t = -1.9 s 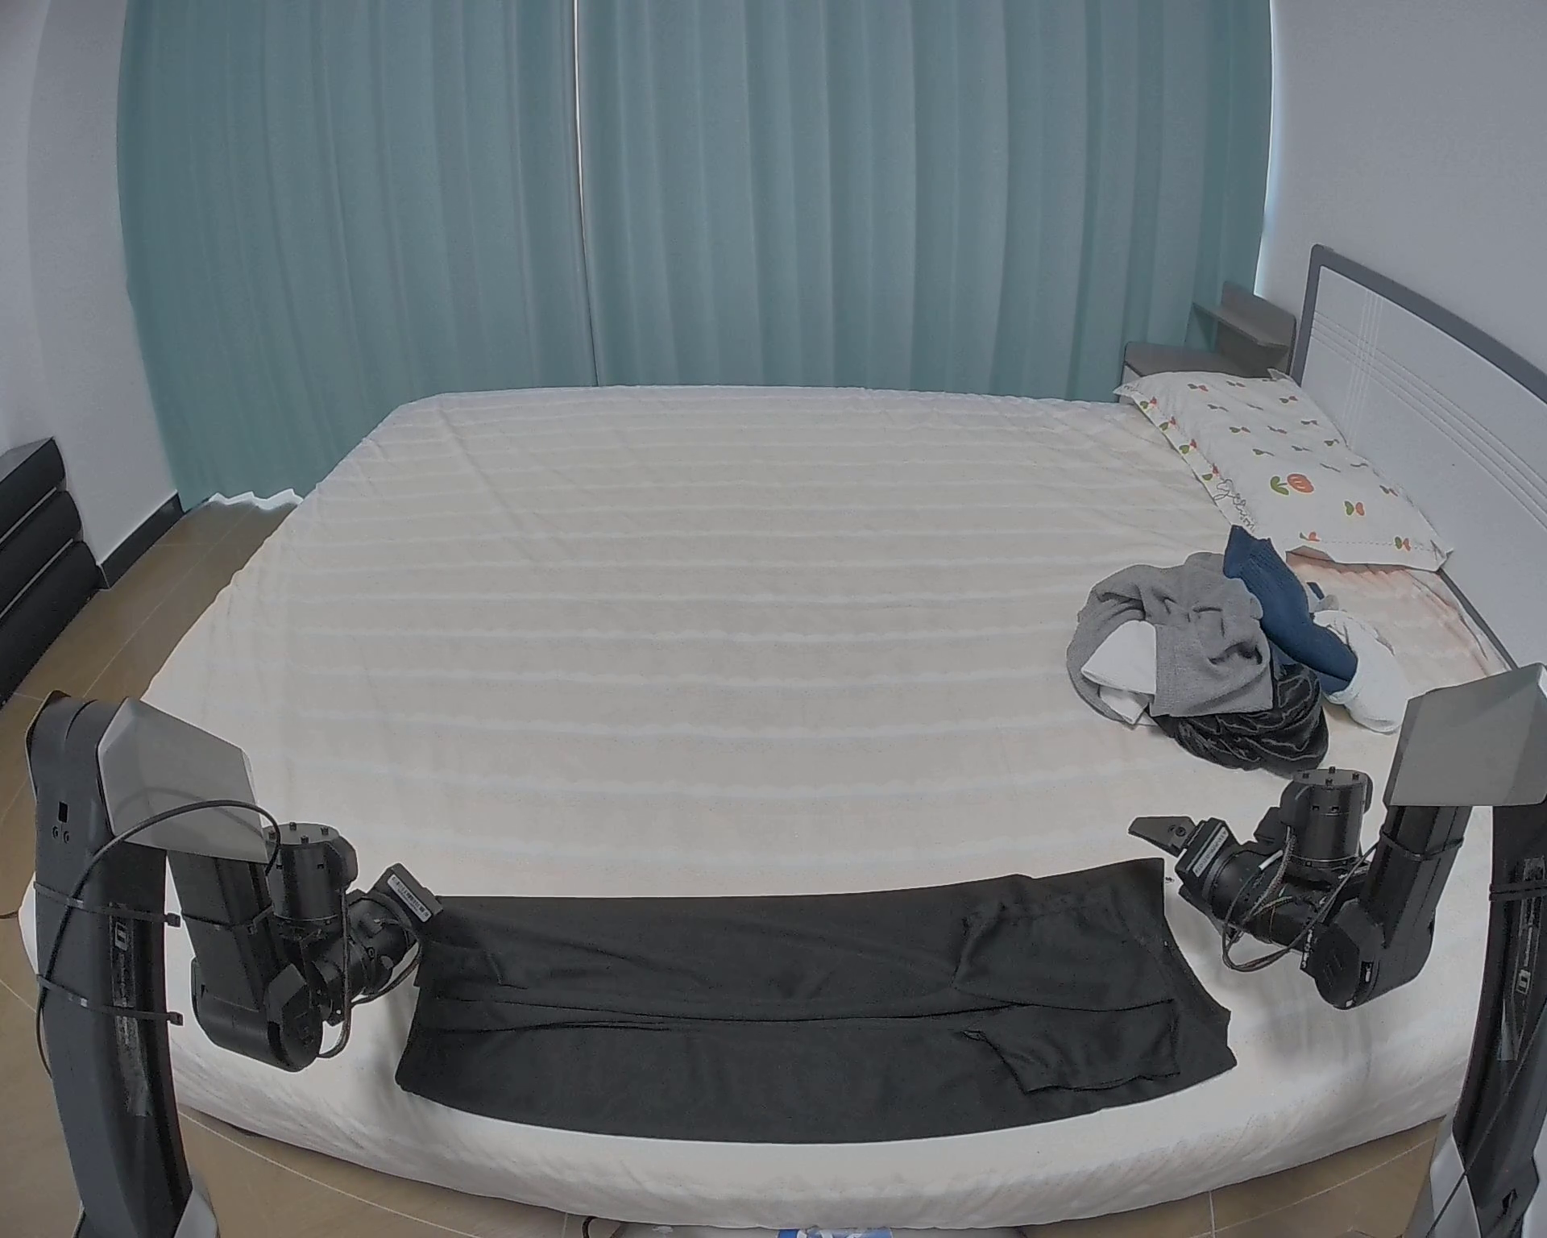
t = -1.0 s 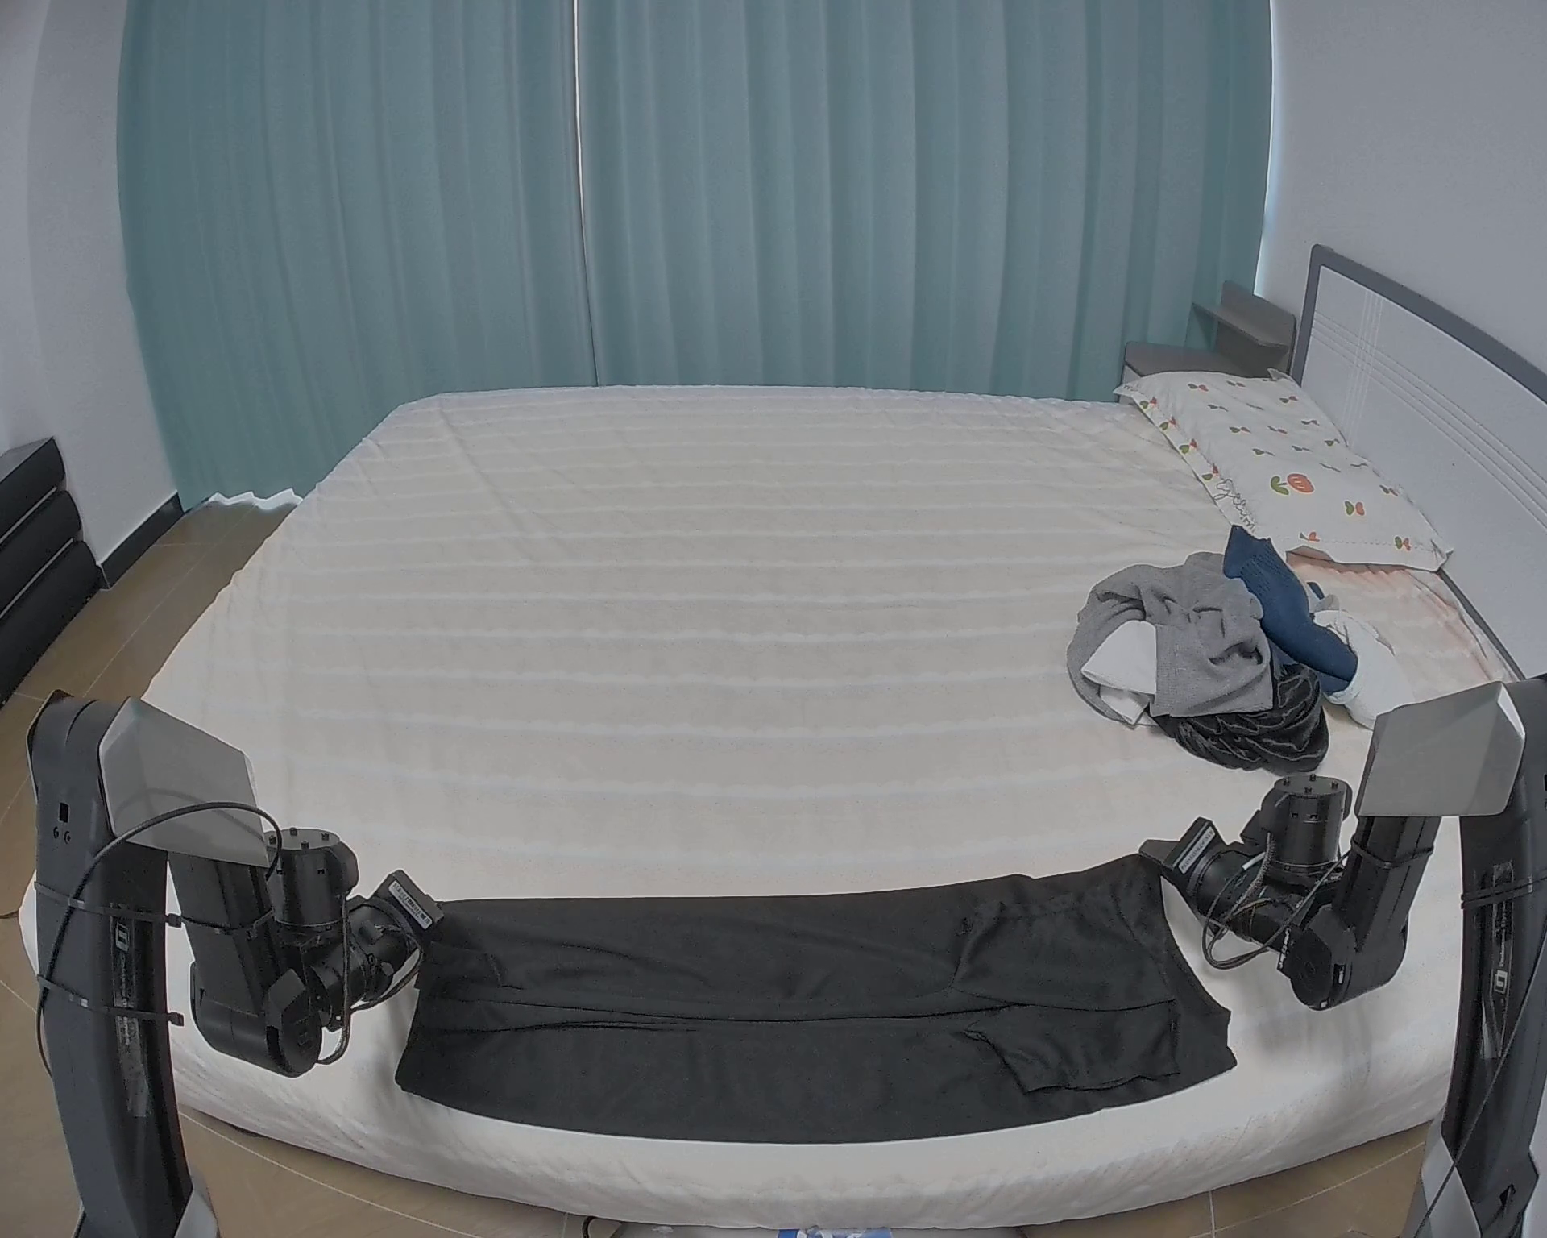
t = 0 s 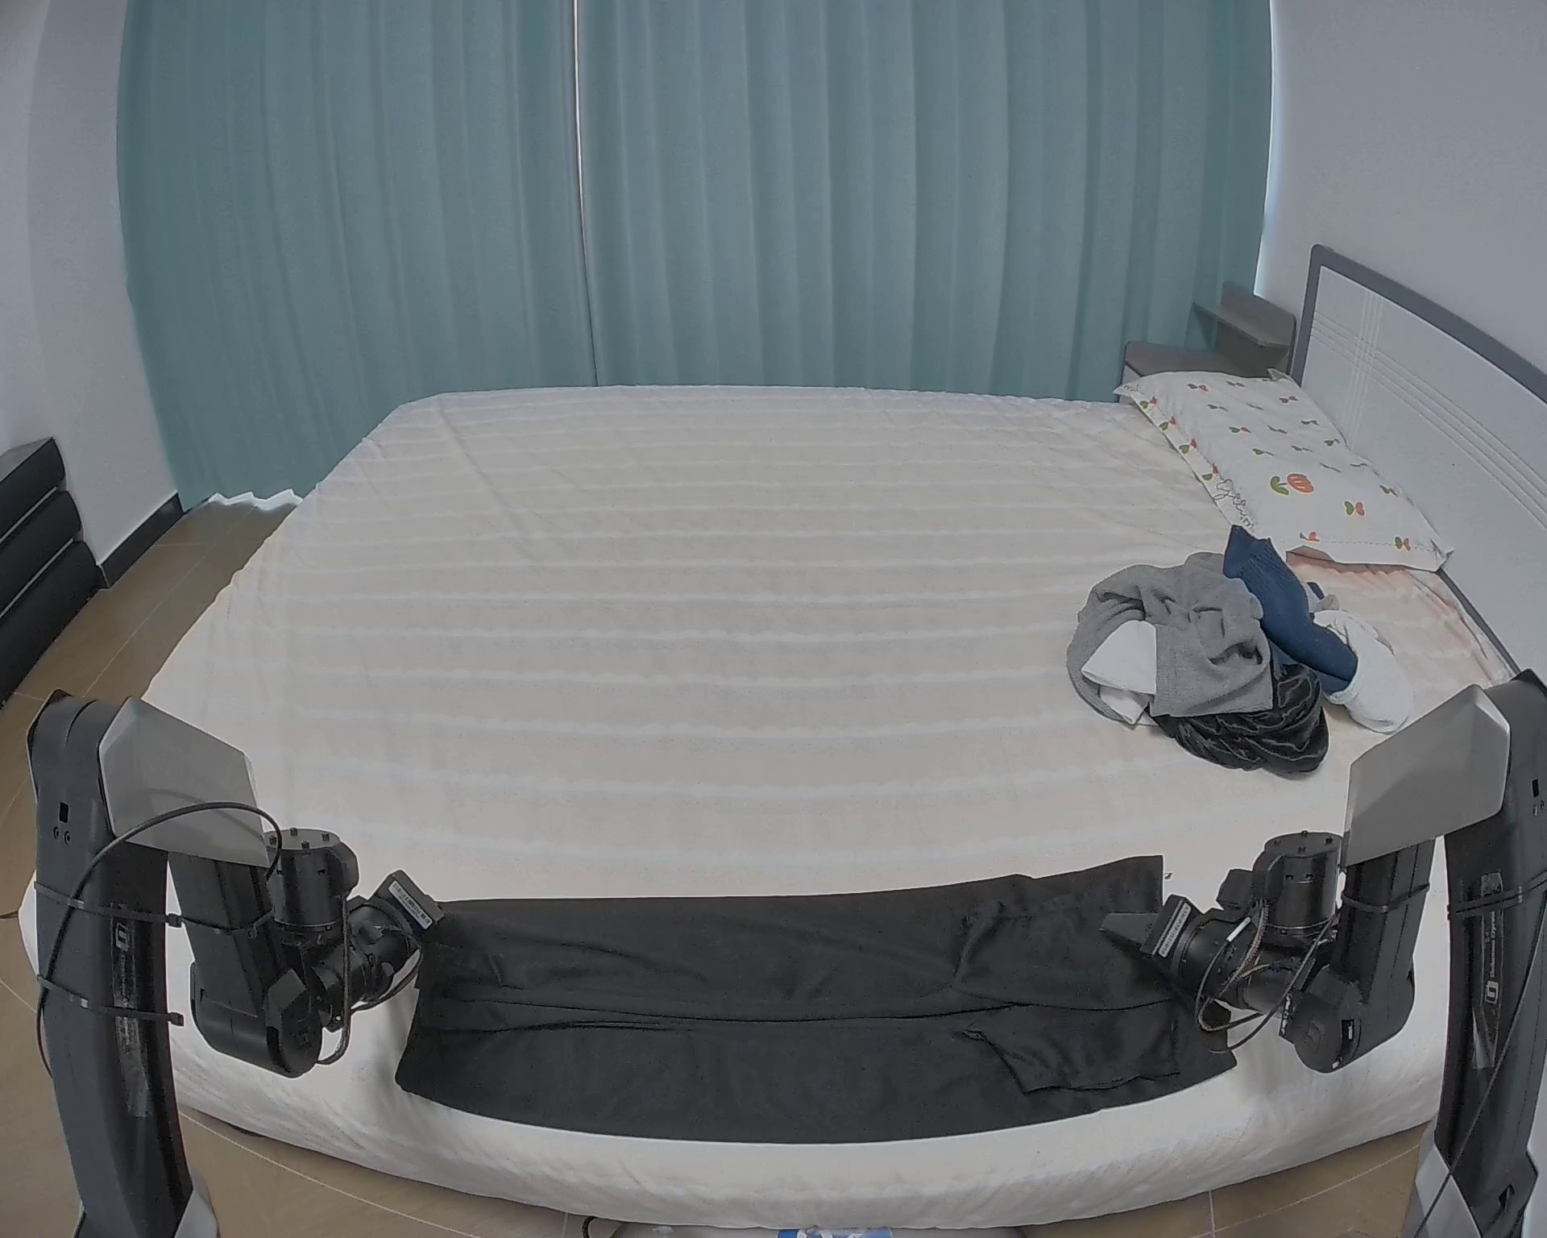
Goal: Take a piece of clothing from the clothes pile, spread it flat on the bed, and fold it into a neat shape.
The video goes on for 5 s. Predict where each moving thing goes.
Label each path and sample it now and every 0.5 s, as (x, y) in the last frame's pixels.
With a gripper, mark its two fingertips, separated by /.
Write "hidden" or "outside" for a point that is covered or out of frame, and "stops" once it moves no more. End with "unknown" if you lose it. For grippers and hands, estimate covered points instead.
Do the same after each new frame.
black trousers: (819, 1008) (819, 999) (819, 989) (818, 963) (813, 948) (817, 950) (817, 947) (819, 929) (819, 917) stops
robot's left gripper: (427, 903)/(430, 900) (427, 903)/(430, 899) (421, 901)/(424, 897) (406, 887)/(409, 883) (424, 804)/(427, 800) (426, 834)/(450, 801) (392, 863)/(438, 794) (399, 925)/(449, 855) (406, 937)/(457, 868) stops
robot's right gripper: (1110, 909)/(1134, 929) (1133, 918)/(1137, 921) (1121, 881)/(1166, 941) (1121, 872)/(1164, 937) (1107, 870)/(1151, 934) (1107, 870)/(1151, 934) (1111, 868)/(1156, 934) (1090, 893)/(1144, 957) (1059, 922)/(1115, 985) (1053, 909)/(1105, 974) (1085, 964)/(1088, 967)

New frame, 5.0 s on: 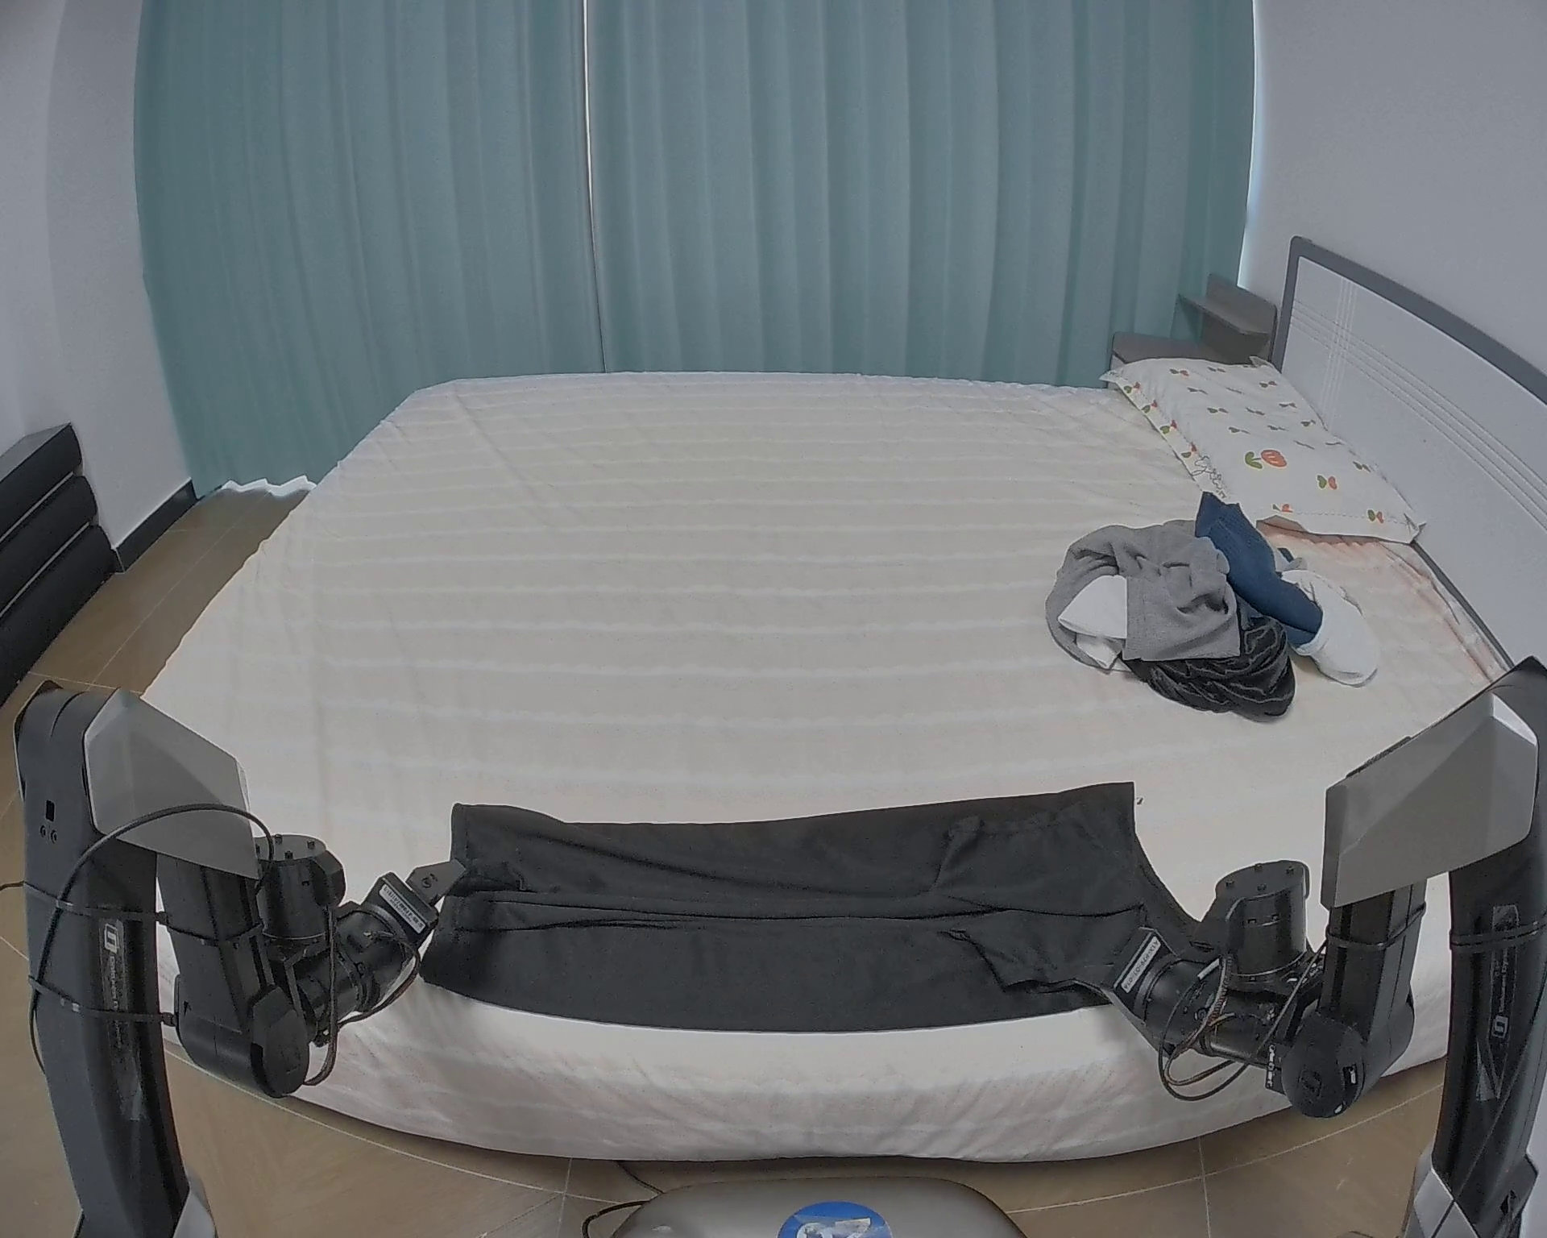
black trousers: (819, 914) (819, 914) (819, 914) (792, 914) (773, 919) (768, 932) (765, 948) (762, 964) stops
robot's left gripper: (406, 937)/(457, 867) (406, 936)/(457, 867) (408, 936)/(460, 867) (418, 936)/(472, 868) (400, 914)/(454, 845) (355, 873)/(419, 812) (367, 877)/(429, 816) (375, 891)/(438, 835) (370, 939)/(440, 894) (343, 878)/(425, 861) (370, 924)/(449, 910)
robot's right gripper: (1085, 964)/(1088, 967) (1080, 965)/(1095, 981) (1115, 854)/(1160, 926) (1179, 798)/(1209, 875) (1171, 818)/(1199, 896) (1163, 832)/(1193, 908) (1157, 841)/(1190, 915) stops

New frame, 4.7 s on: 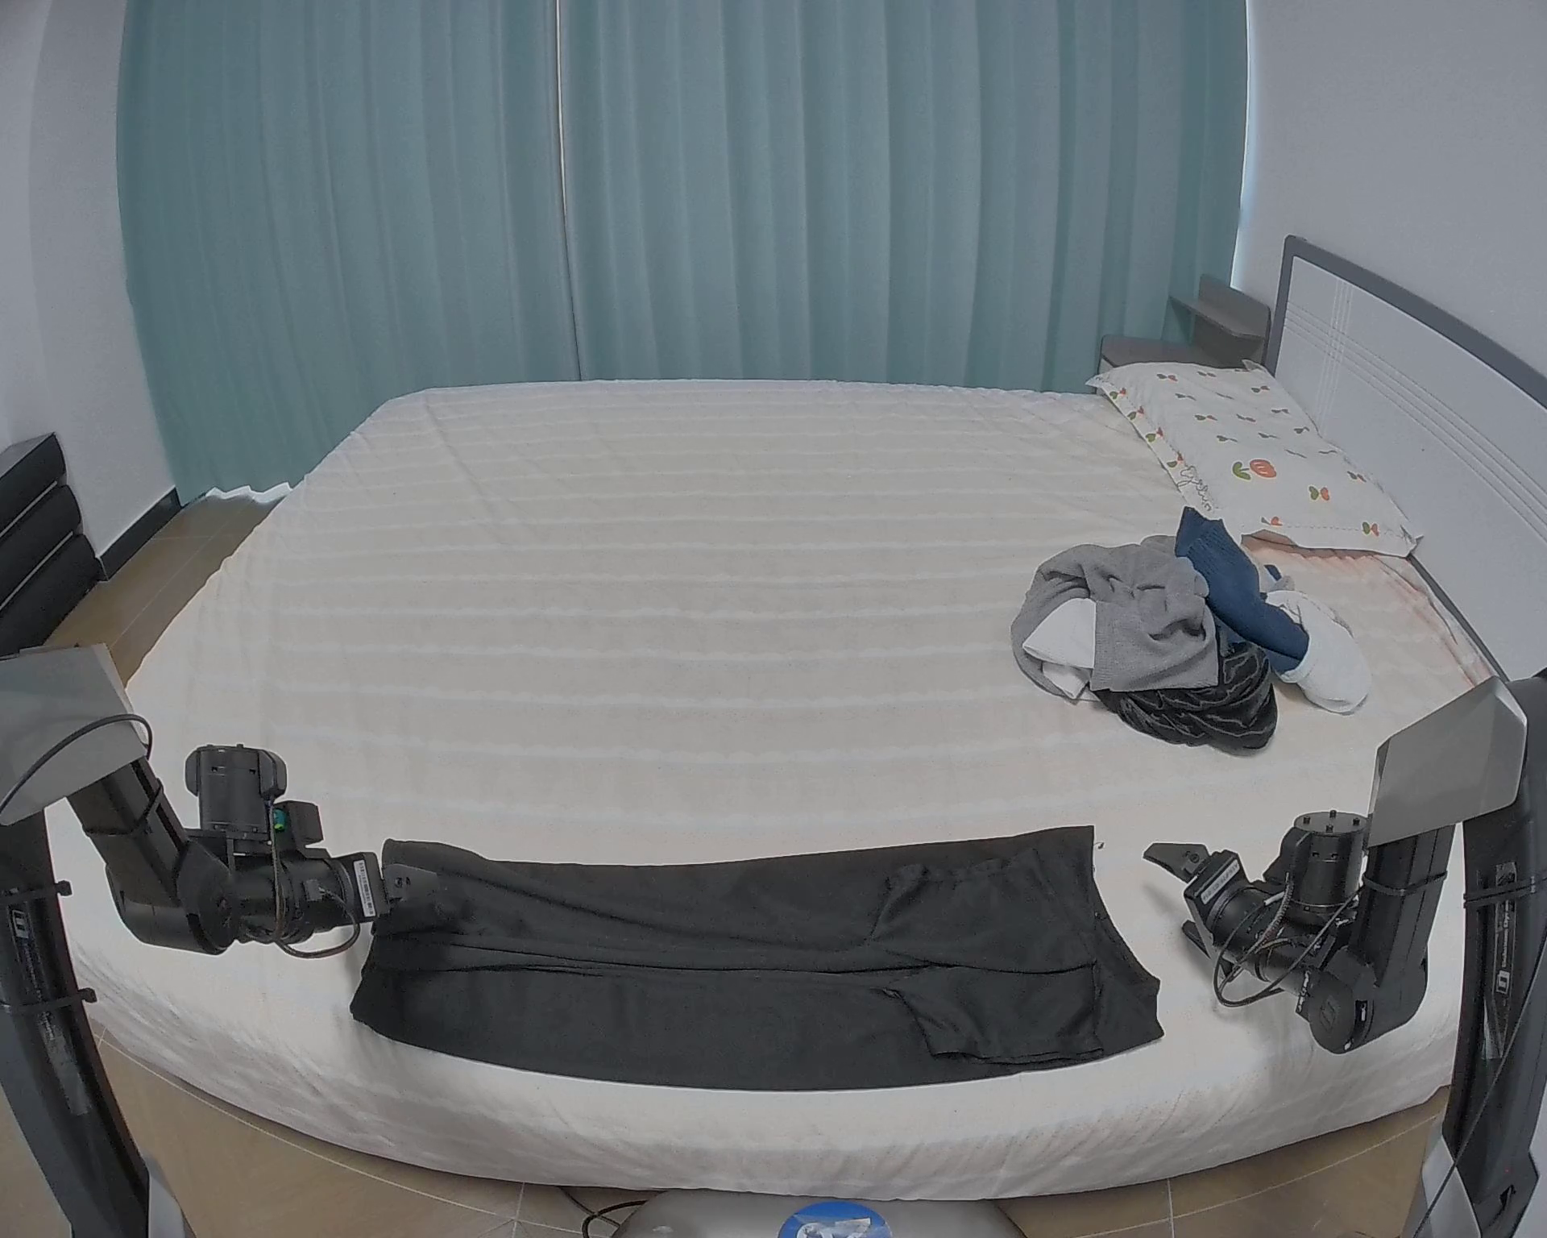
black trousers: (761, 965) (761, 965) (761, 965) (761, 964) (762, 956) (765, 927) (769, 919) (773, 914) (720, 918) (666, 923) (613, 927)
robot's left gripper: (351, 894)/(433, 879) (380, 930)/(459, 917) (392, 933)/(465, 922) (418, 920)/(424, 919) (412, 911)/(417, 910) (410, 901)/(416, 900) (423, 842)/(428, 839) (445, 839)/(450, 836) (472, 829)/(477, 826) (524, 828)/(531, 825) (635, 826)/(643, 823)

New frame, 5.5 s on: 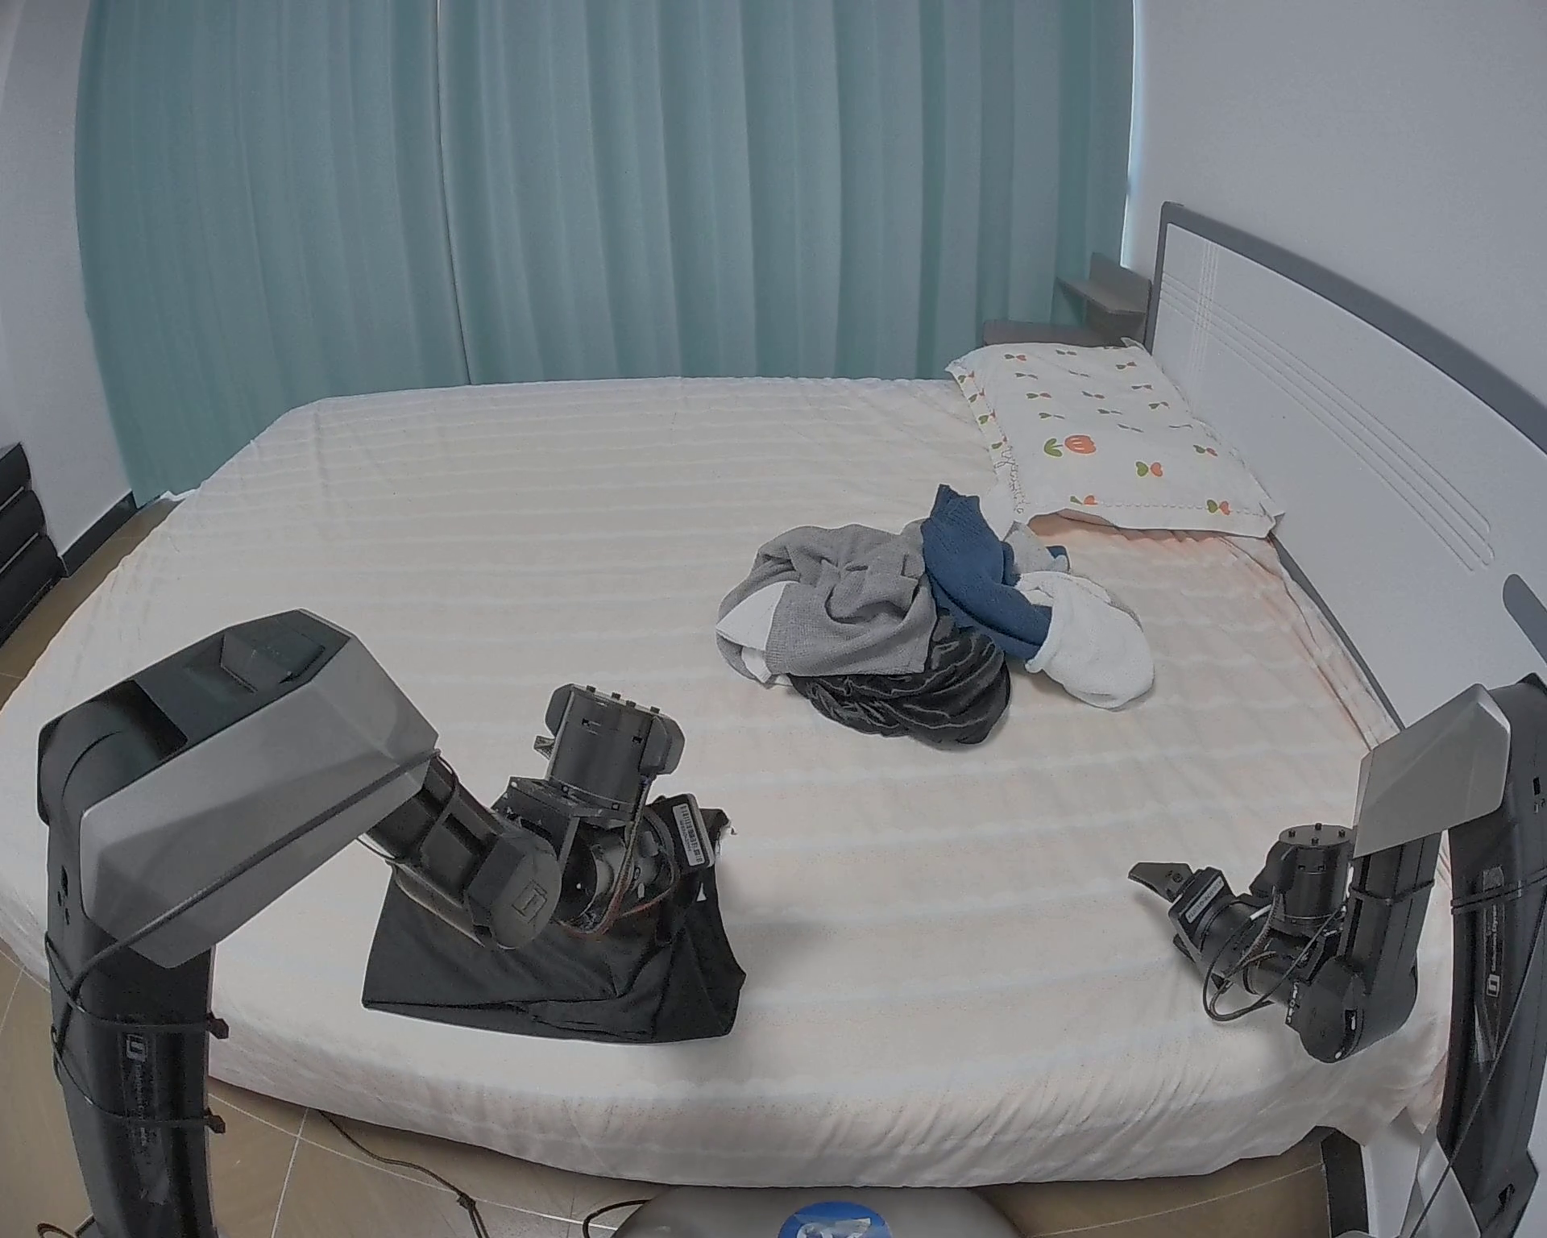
black trousers: (558, 933) (563, 933) (574, 930) (614, 930) (697, 935) (781, 940) (832, 943) stops
robot's left gripper: (655, 838)/(678, 832) (622, 847)/(726, 793) (544, 894)/(620, 807) (458, 884)/(504, 788) (461, 924)/(507, 832) stops
robot's right gripper: (1144, 862)/(1184, 930) (1144, 863)/(1184, 930) (1144, 864)/(1184, 931) (1144, 863)/(1185, 930) (1129, 839)/(1173, 906) (1021, 889)/(1099, 937) (914, 896)/(1019, 921) (867, 880)/(980, 895) (938, 908)/(1049, 920) (1041, 974)/(1147, 985) (1029, 879)/(1120, 917)

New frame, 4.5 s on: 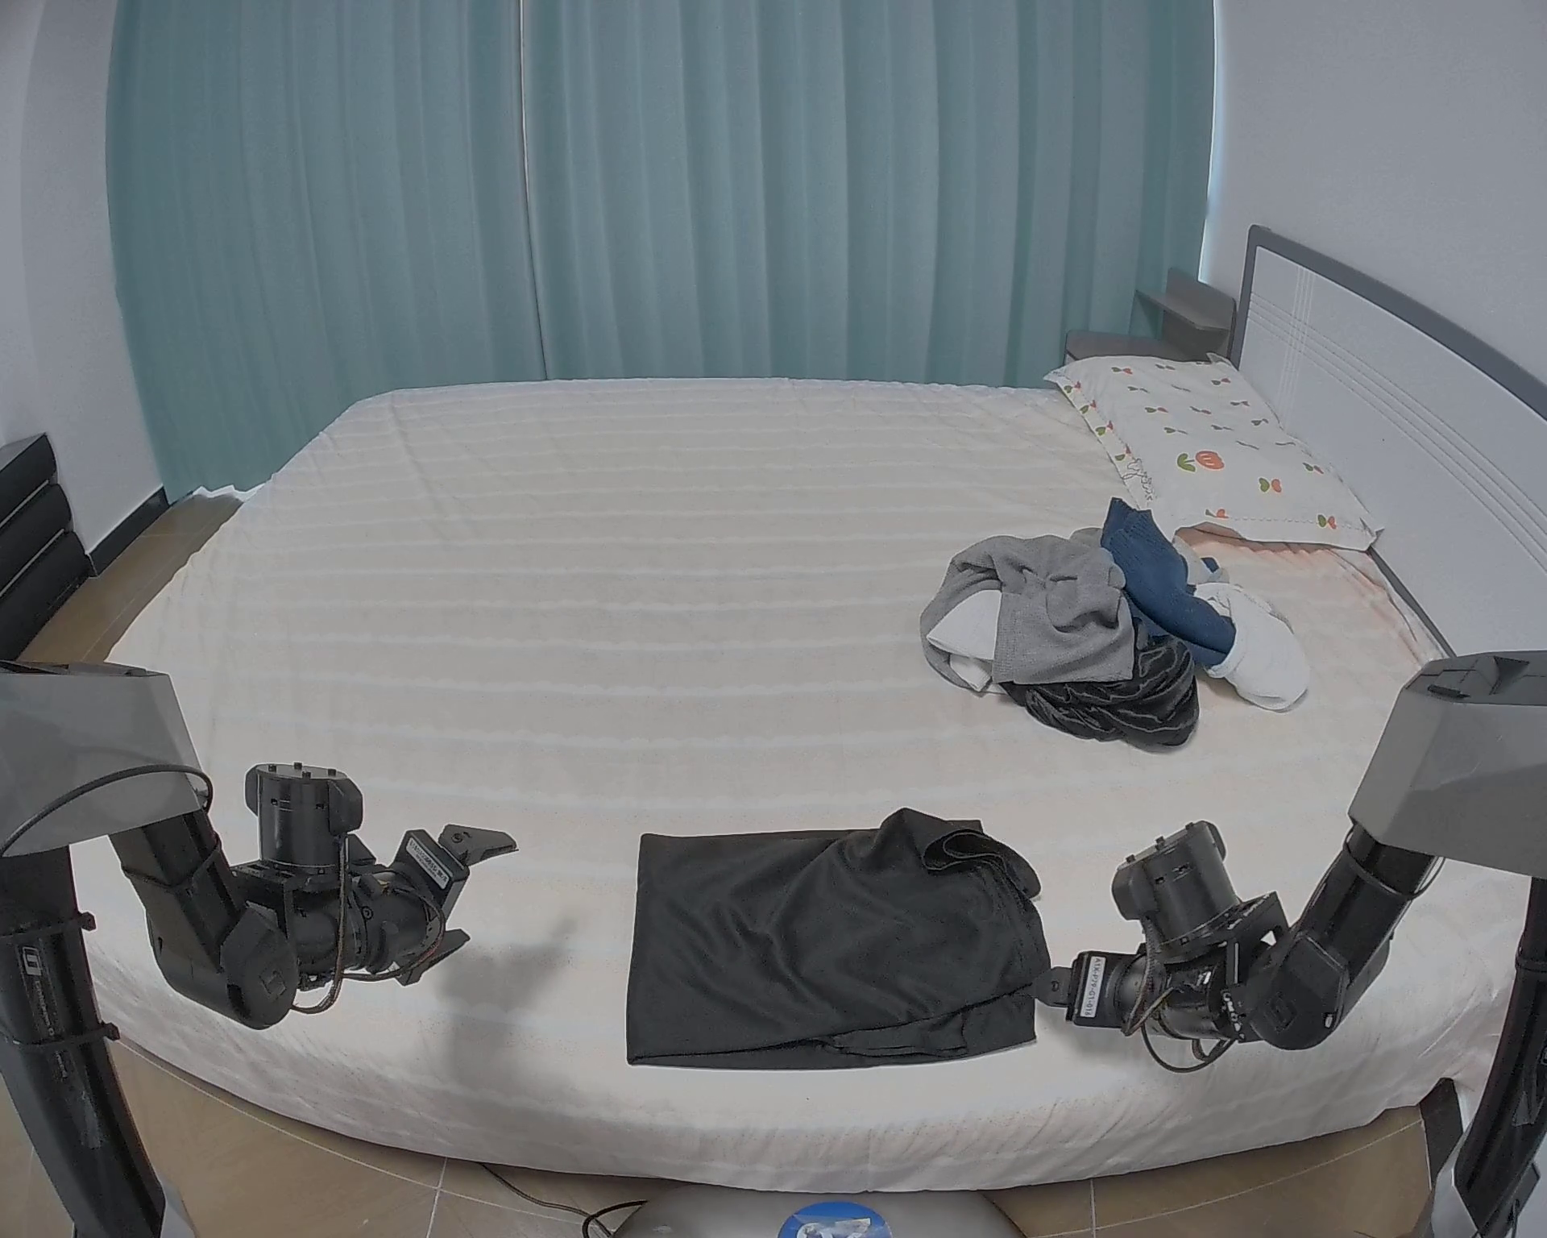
robot's right gripper: (1041, 974)/(1147, 985) (1029, 879)/(1120, 917) (923, 842)/(1006, 899) (891, 851)/(974, 903) (905, 800)/(981, 857) (976, 757)/(1042, 820) (936, 759)/(1014, 814) (873, 778)/(957, 829) (920, 750)/(995, 805) (985, 727)/(1052, 785) (944, 757)/(1019, 799)

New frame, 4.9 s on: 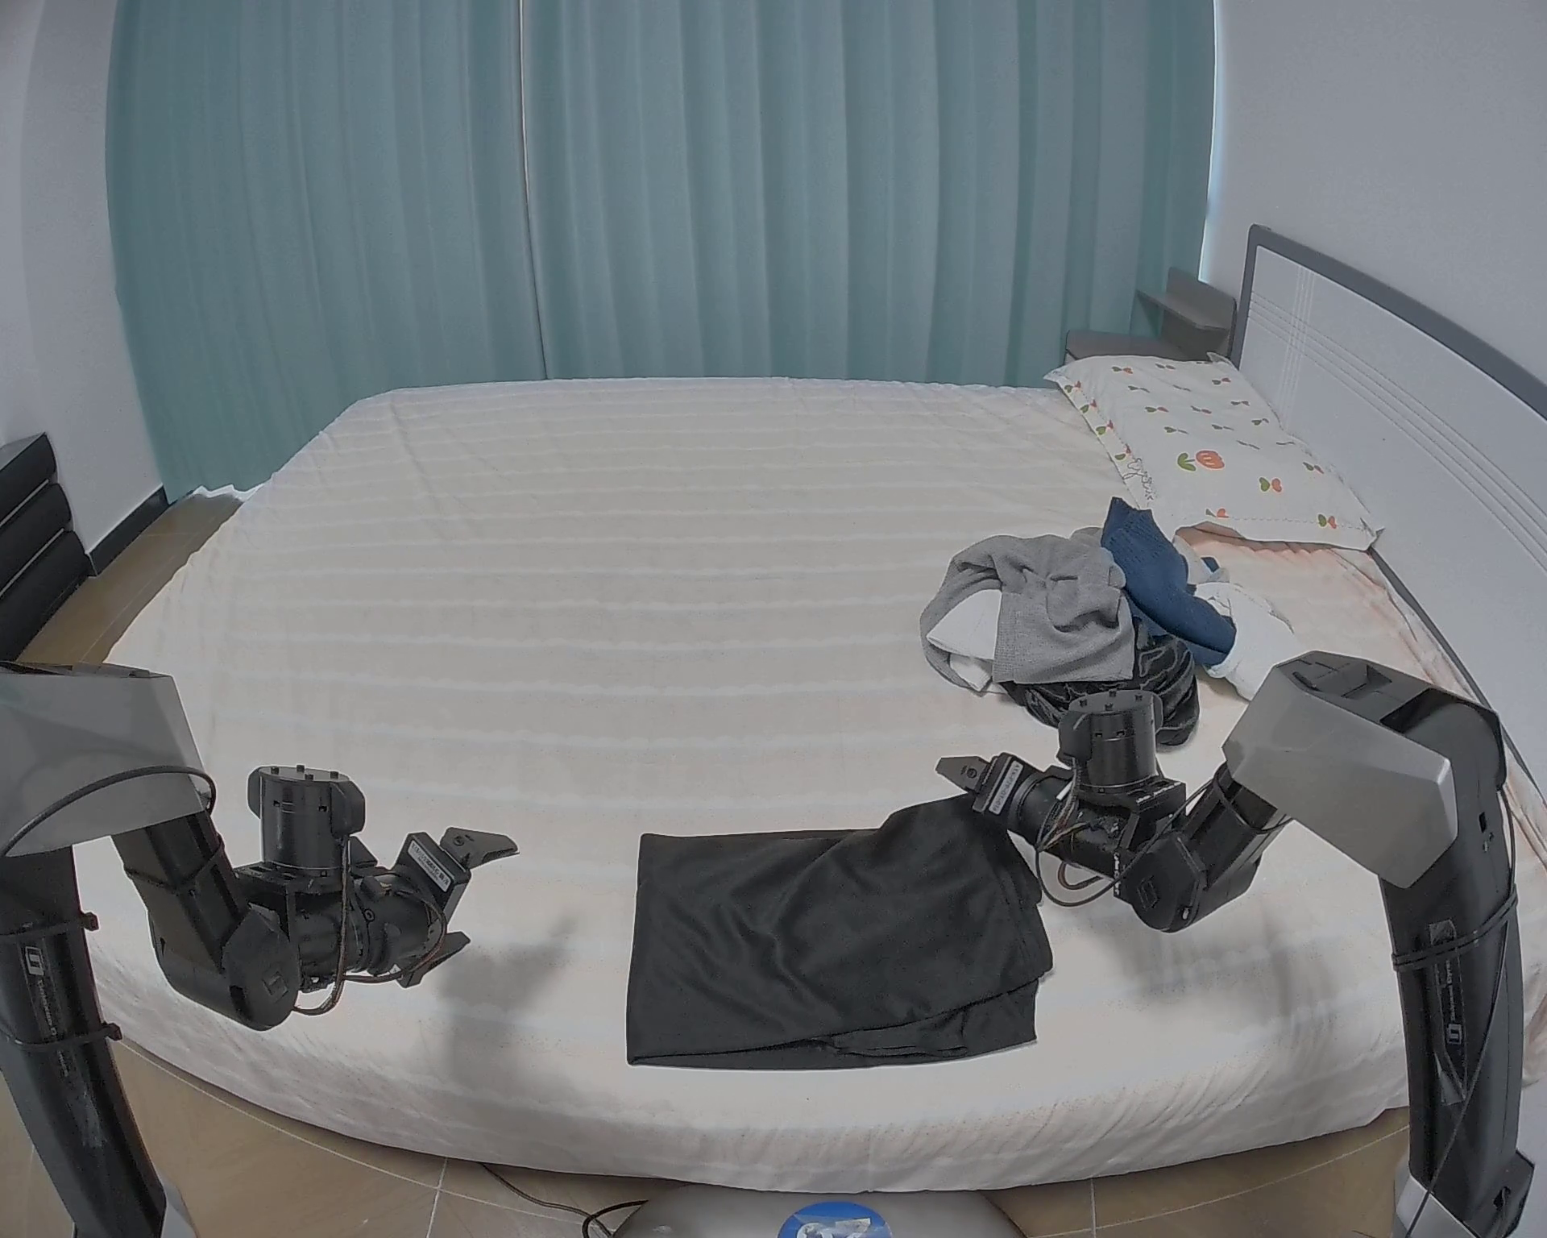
robot's right gripper: (951, 752)/(1026, 796) (967, 774)/(1000, 792) (1020, 775)/(1023, 777) (959, 756)/(1035, 798) (958, 774)/(991, 790) (996, 778)/(1000, 780) (1015, 777)/(1020, 780) (1004, 793)/(1075, 839) (1022, 872)/(1087, 916) (1025, 916)/(1054, 933) (1056, 954)/(1060, 956)

